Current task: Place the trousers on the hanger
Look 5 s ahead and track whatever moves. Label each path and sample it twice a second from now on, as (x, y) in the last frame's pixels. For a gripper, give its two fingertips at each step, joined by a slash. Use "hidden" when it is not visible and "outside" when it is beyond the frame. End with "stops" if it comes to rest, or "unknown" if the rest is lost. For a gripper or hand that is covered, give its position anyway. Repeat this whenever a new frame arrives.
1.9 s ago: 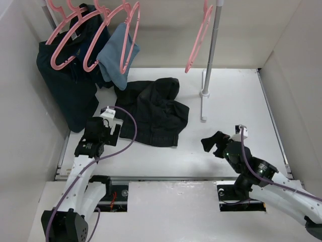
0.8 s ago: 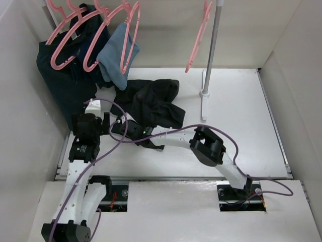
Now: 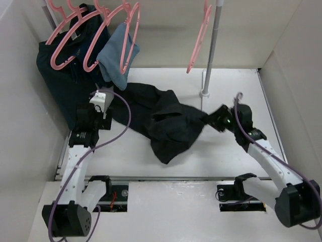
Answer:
black trousers: (160, 119) (169, 123) (169, 123) (168, 123) (166, 125) (162, 117) (173, 112) (179, 109) (176, 118) (172, 123) (182, 131)
robot's left gripper: (84, 117)/(105, 119) (109, 117)/(125, 127) (113, 117)/(126, 127) (121, 123)/(122, 124) (110, 129)/(111, 129) (116, 126)/(127, 137) (131, 123)/(131, 124) (93, 96)/(94, 97) (99, 150)/(107, 163) (85, 160)/(86, 161) (77, 155)/(85, 164)
robot's right gripper: (202, 117)/(206, 121) (208, 119)/(222, 126) (204, 127)/(220, 133) (201, 146)/(216, 153) (205, 147)/(218, 157) (229, 108)/(229, 108) (251, 105)/(252, 105) (259, 88)/(259, 89) (259, 119)/(260, 119) (262, 119)/(262, 119) (269, 129)/(274, 147)

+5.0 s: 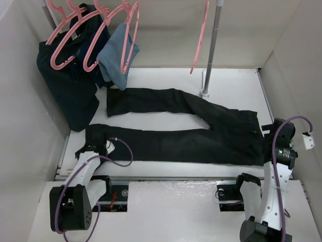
black trousers: (183, 131) (183, 131) (183, 129) (183, 129) (181, 131) (175, 138) (175, 138) (175, 137) (175, 136) (183, 131) (184, 131)
robot's left gripper: (77, 157)/(85, 167) (85, 118)/(97, 129) (106, 108)/(117, 119) (110, 104)/(121, 114) (117, 114)/(118, 115) (99, 117)/(111, 129) (98, 105)/(112, 113) (99, 105)/(105, 107) (99, 108)/(100, 108) (87, 106)/(89, 107) (96, 103)/(110, 106)
robot's right gripper: (270, 130)/(274, 149) (264, 110)/(276, 125) (249, 102)/(262, 112) (245, 111)/(255, 118) (254, 117)/(254, 117) (255, 113)/(263, 119) (259, 97)/(272, 105) (249, 112)/(262, 119) (256, 107)/(256, 108) (266, 100)/(266, 100) (261, 101)/(261, 101)

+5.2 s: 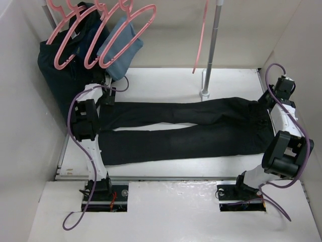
black trousers: (184, 131) (184, 131) (182, 130) (180, 138) (178, 139) (181, 133) (179, 142) (177, 146) (177, 147) (175, 146) (175, 140)
robot's left gripper: (97, 104)/(110, 106) (105, 105)/(106, 105) (97, 101)/(98, 102) (85, 120)/(87, 121) (82, 134)/(83, 134) (79, 113)/(81, 113) (86, 163)/(87, 164) (83, 155)/(84, 156) (74, 161)/(85, 167) (100, 151)/(109, 157) (100, 137)/(107, 142)
robot's right gripper: (260, 101)/(260, 101) (258, 101)/(259, 101) (261, 98)/(262, 98) (276, 106)/(277, 107) (267, 126)/(267, 127) (268, 94)/(268, 94) (270, 122)/(270, 123) (274, 123)/(274, 126) (274, 114)/(278, 127) (248, 131)/(250, 134) (240, 122)/(243, 126)

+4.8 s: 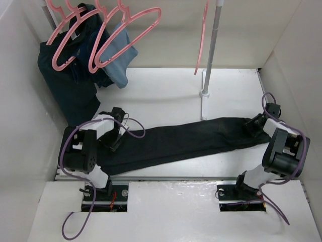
black trousers: (174, 145) (176, 131) (176, 131) (176, 131) (176, 131) (176, 131) (177, 130) (180, 130) stops
robot's left gripper: (101, 147)/(108, 153) (98, 126)/(106, 131) (93, 140)/(101, 147) (90, 144)/(91, 144) (89, 142)/(91, 143) (87, 142)/(96, 147) (86, 144)/(95, 149) (87, 144)/(96, 149) (95, 138)/(106, 144) (95, 139)/(107, 147) (92, 133)/(107, 143)
robot's right gripper: (243, 128)/(245, 131) (241, 107)/(253, 118) (252, 122)/(257, 133) (250, 126)/(256, 138) (254, 124)/(262, 139) (249, 131)/(255, 143) (256, 129)/(256, 129) (264, 117)/(264, 117) stops

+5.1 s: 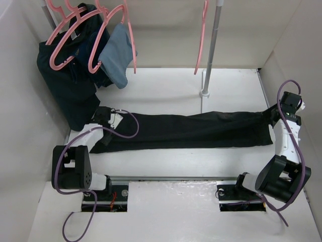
black trousers: (180, 131) (180, 132) (180, 135) (177, 140) (177, 140) (178, 139) (187, 132) (172, 135) (157, 137) (150, 139) (147, 142)
robot's left gripper: (96, 137)/(103, 142) (94, 135)/(95, 136) (92, 150)/(94, 151) (87, 153)/(97, 159) (85, 147)/(97, 153) (84, 141)/(98, 147) (101, 139)/(113, 145) (95, 141)/(108, 147) (94, 145)/(105, 149) (93, 145)/(105, 149) (85, 143)/(98, 143)
robot's right gripper: (264, 116)/(264, 116) (265, 114)/(265, 114) (263, 120)/(270, 135) (261, 129)/(268, 144) (260, 134)/(261, 136) (271, 118)/(271, 119) (260, 83)/(262, 84) (218, 105)/(220, 105) (162, 109)/(164, 109) (123, 117)/(125, 117) (112, 130)/(113, 129)

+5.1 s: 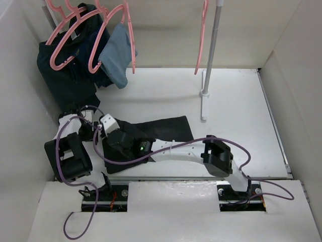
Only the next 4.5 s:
black trousers: (146, 142) (143, 143) (143, 143) (146, 142) (157, 141) (162, 141) stops
pink plastic hanger: (131, 37) (131, 37) (131, 37) (131, 37) (131, 37) (131, 37) (131, 37) (131, 37) (138, 32) (137, 41)
robot's left gripper: (83, 144)/(96, 144) (68, 132)/(84, 131) (88, 132)/(104, 135) (94, 140)/(107, 145) (94, 127)/(108, 133) (95, 117)/(110, 125) (97, 47)/(119, 56) (122, 38)/(140, 41) (135, 41)/(136, 41) (126, 41)/(127, 42)
robot's right gripper: (108, 138)/(113, 133) (120, 173)/(125, 157) (174, 130)/(189, 128) (185, 132)/(189, 133) (204, 132)/(208, 135) (221, 99)/(236, 104) (215, 96)/(233, 98) (216, 111)/(233, 112) (218, 114)/(235, 116) (210, 116)/(228, 117)

